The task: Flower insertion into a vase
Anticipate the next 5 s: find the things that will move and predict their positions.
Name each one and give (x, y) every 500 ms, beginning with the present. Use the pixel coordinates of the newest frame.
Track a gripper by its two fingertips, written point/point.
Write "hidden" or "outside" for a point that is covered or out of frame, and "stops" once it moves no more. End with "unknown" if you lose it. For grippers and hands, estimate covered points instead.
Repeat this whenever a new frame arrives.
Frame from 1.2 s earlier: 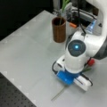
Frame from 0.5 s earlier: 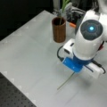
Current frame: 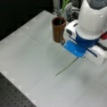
red flower with green stem: (83, 54) (87, 37) (88, 24) (83, 14) (78, 6) (67, 4) (62, 4) (59, 3) (58, 3) (61, 5) (61, 5)
gripper: (81, 55)/(81, 55) (86, 36)/(86, 36) (88, 26)/(89, 26) (84, 11)/(84, 12) (82, 2)/(82, 3) outside outside outside outside outside outside

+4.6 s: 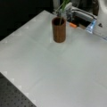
red flower with green stem: (61, 5) (61, 5) (61, 6) (63, 7) (64, 8) (63, 9) (63, 10) (63, 11) (63, 12) (65, 13) (67, 14)
gripper: outside outside outside outside outside (66, 2)/(66, 2) (64, 6)/(64, 6) (62, 11)/(62, 11) (61, 17)/(62, 17) (60, 19)/(63, 20) (56, 17)/(66, 21)

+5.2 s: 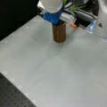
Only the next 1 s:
gripper: (55, 16)/(66, 21) (54, 18)/(67, 24) (60, 23)/(75, 28)

